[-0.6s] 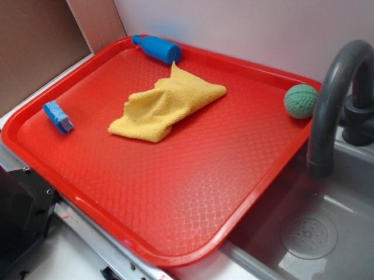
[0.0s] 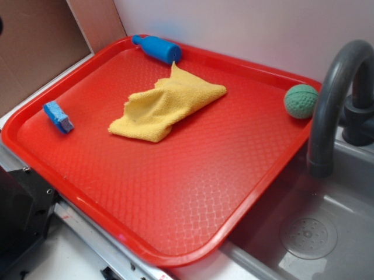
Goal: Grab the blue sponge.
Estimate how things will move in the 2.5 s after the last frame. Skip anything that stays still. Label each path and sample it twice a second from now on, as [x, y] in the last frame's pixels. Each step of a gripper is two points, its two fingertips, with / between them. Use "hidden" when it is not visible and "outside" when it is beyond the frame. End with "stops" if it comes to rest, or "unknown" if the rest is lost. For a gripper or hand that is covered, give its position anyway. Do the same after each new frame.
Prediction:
robot's right gripper: outside outside/[36, 37] [18, 91]/[56, 65] [42, 118]/[76, 94] [61, 126]/[85, 114] [64, 115]/[84, 108]

